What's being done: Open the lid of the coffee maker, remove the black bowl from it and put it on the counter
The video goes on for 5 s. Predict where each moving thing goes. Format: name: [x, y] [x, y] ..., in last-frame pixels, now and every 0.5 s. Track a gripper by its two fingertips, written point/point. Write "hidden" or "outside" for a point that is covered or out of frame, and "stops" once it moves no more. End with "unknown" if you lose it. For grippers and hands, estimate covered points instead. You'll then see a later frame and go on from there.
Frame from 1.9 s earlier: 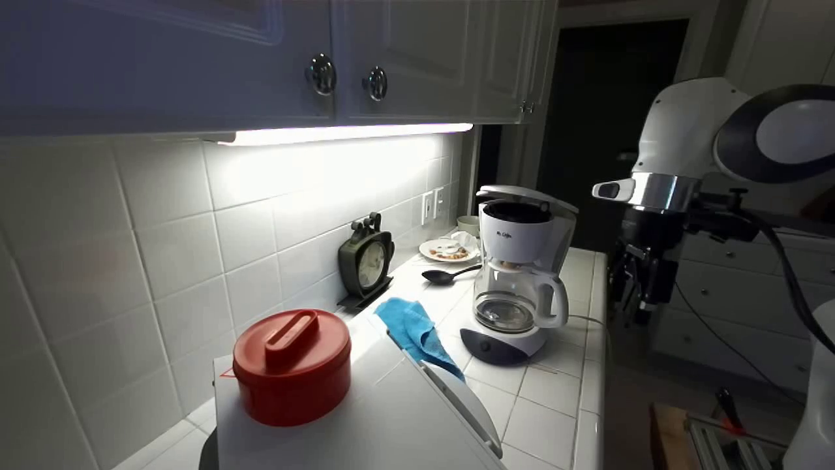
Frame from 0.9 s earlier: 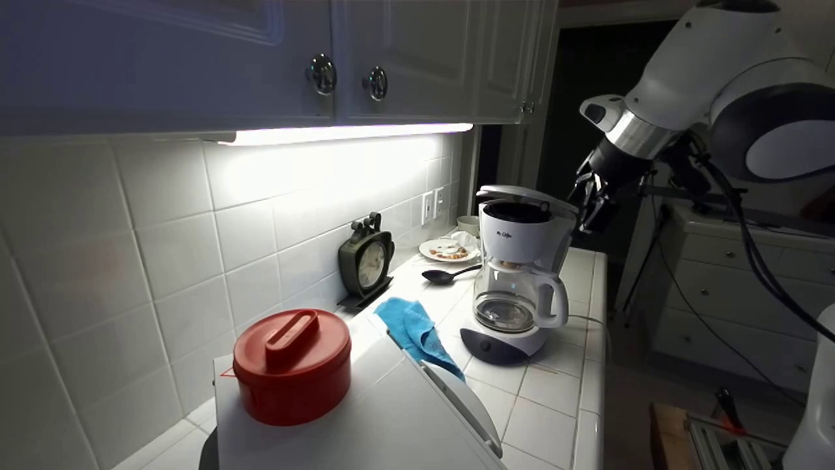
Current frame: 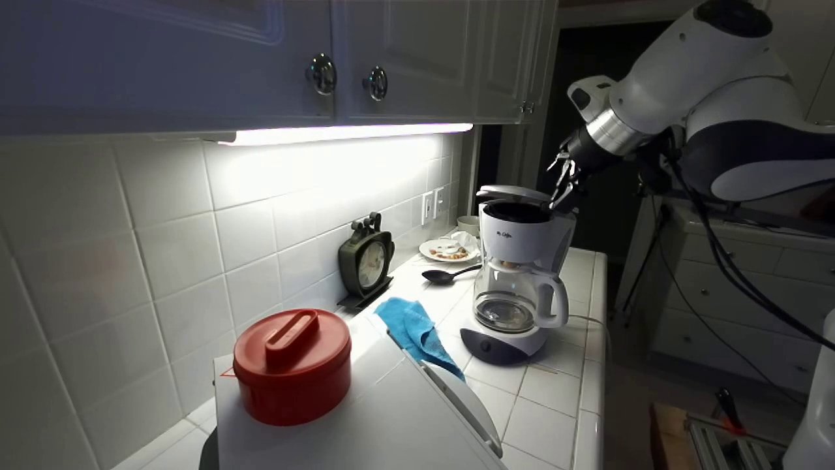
white coffee maker lid: [526, 197] [527, 190] [534, 178] [542, 167] [545, 160] [547, 156] [539, 190] [536, 198] [536, 198] [536, 193] [536, 185]
gripper: [550, 173]/[545, 208] [553, 167]/[544, 199] [555, 173]/[550, 186] [572, 165]/[570, 169] [598, 155]/[589, 166] [622, 141]/[601, 161] [633, 139]/[606, 162] [589, 154]/[570, 174] [564, 165]/[554, 184] [553, 177]/[548, 199] [557, 159]/[551, 185]

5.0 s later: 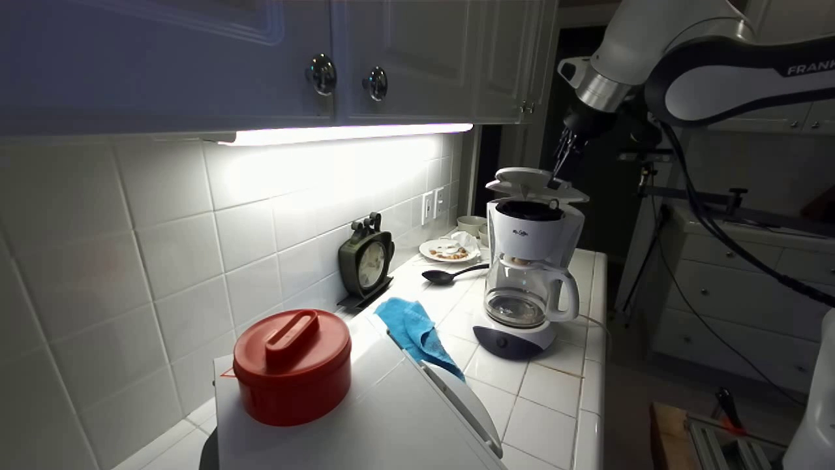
white coffee maker lid: [536, 185] [542, 168] [547, 157] [545, 166] [540, 181] [536, 196] [536, 196] [536, 194] [538, 183] [542, 164] [548, 154]
gripper: [557, 159]/[551, 185] [578, 135]/[569, 163] [595, 122]/[583, 149] [611, 116]/[596, 141] [615, 116]/[599, 140] [560, 133]/[553, 154] [538, 155]/[539, 177] [529, 178]/[531, 201] [541, 161]/[543, 189] [559, 132]/[557, 160] [580, 121]/[573, 147]

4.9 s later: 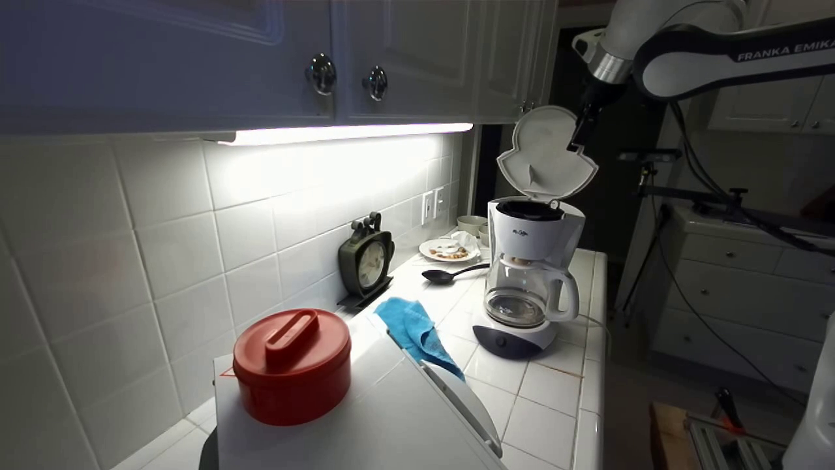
white coffee maker lid: [547, 155] [556, 153] [564, 154] stops
gripper: [577, 122]/[571, 148] [591, 117]/[582, 143] [603, 117]/[592, 141] [612, 121]/[596, 143] [611, 122]/[592, 142] [604, 110]/[585, 126] [587, 135]/[570, 141] [571, 172]/[551, 170] [570, 198]/[548, 193] [568, 216]/[548, 213] [559, 215]/[552, 214]

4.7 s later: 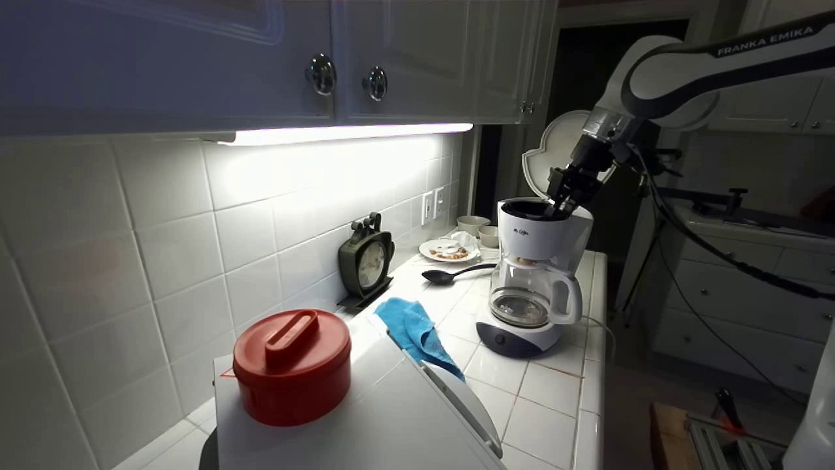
black filter bowl: [534, 225] [534, 216] [530, 198] [526, 182] [513, 190] [498, 232] [489, 266] [479, 291] [462, 298] [445, 304] [441, 321]
gripper: [563, 218]/[549, 216] [556, 209]/[554, 209] [553, 199]/[551, 199] [547, 174]/[545, 174] [530, 181]/[529, 181] [510, 218]/[509, 219] [499, 249]/[498, 249] [487, 271]/[486, 272] [470, 281]/[469, 282] [458, 284]/[457, 285] [457, 294]/[456, 295]

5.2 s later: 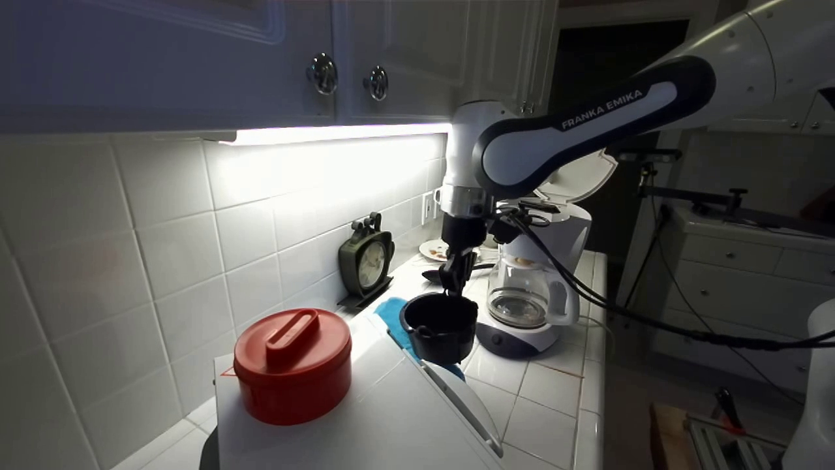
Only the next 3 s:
black filter bowl: [440, 328] [442, 345] [449, 358] stops
gripper: [455, 304]/[454, 305] [457, 320]/[456, 322] [466, 329]/[461, 335] [470, 310]/[456, 327] [491, 275]/[472, 291] [532, 247]/[515, 261] [567, 220]/[551, 233]

